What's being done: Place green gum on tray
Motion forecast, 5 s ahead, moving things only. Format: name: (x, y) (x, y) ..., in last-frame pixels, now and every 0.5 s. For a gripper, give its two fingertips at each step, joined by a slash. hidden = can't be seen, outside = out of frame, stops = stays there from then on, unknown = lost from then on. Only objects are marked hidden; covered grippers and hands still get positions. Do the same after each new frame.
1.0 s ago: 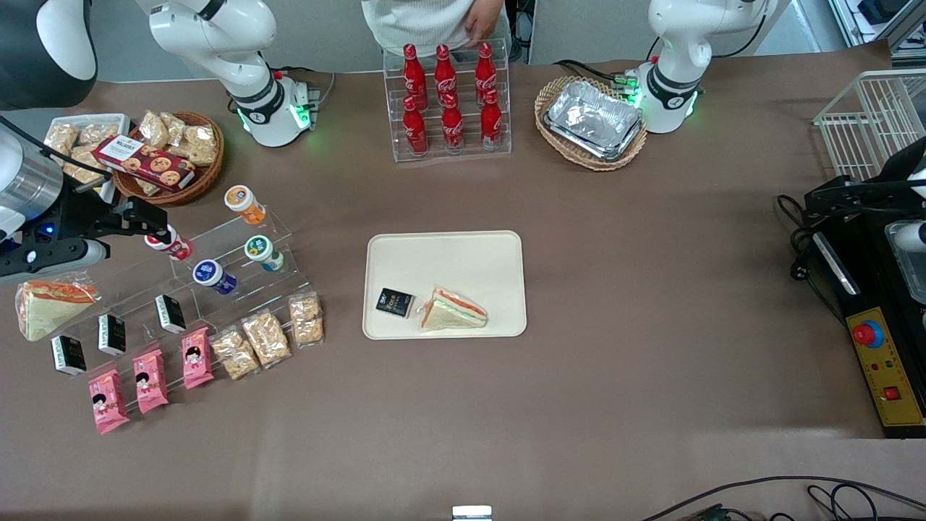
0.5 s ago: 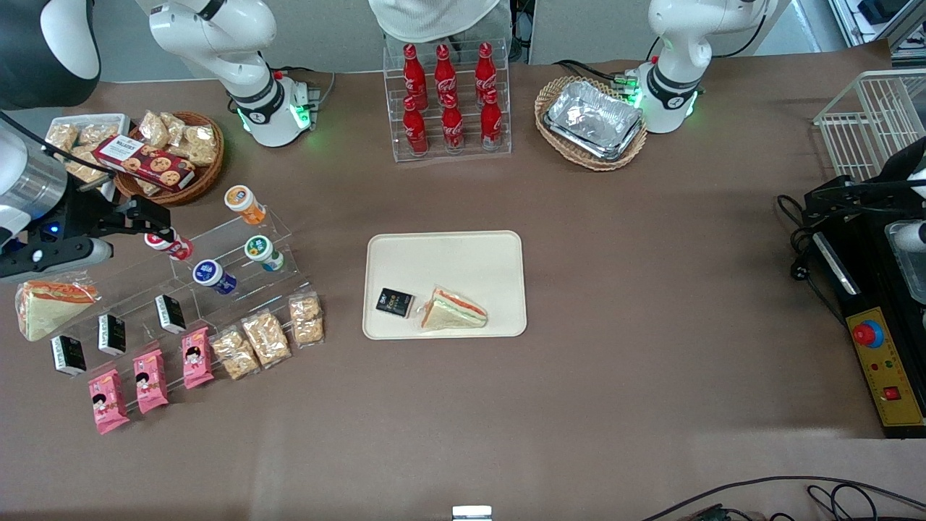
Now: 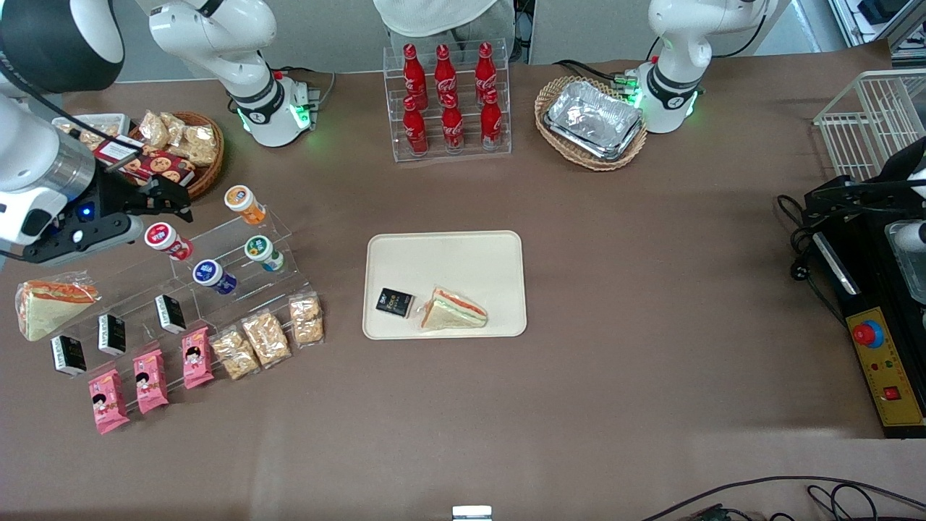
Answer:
green gum bottle: (263, 253) (263, 253) (263, 253) (263, 253) (263, 253) (263, 253) (260, 253) (225, 220) (281, 190) (357, 191) (395, 226)
gripper: (136, 237)/(189, 217) (176, 227)/(223, 209) (218, 241)/(259, 224) (234, 255)/(273, 239) (243, 259)/(279, 244) (251, 258)/(275, 248) (246, 256)/(269, 247) (204, 222)/(232, 211) (237, 190)/(268, 183) (342, 176)/(372, 176) (390, 237)/(415, 241)

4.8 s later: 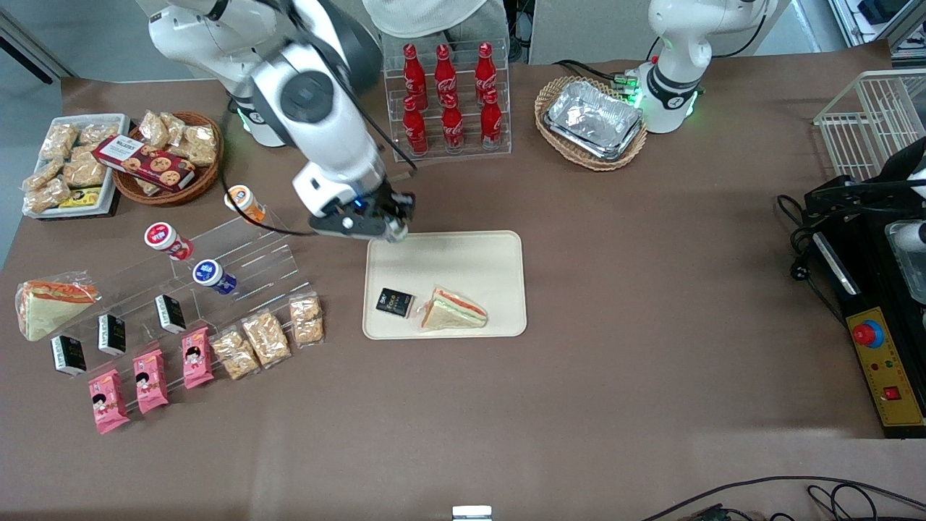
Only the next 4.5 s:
green gum bottle: (395, 226) hidden (433, 266) (431, 266) (422, 263) (416, 262) stops
gripper: (375, 220)/(402, 223) (412, 253)/(435, 259) (420, 261)/(442, 267) (418, 261)/(440, 266) (412, 259)/(434, 263) (404, 256)/(427, 260) (397, 255)/(433, 261) (390, 255)/(428, 260) (374, 217)/(419, 220) (309, 203)/(362, 201)

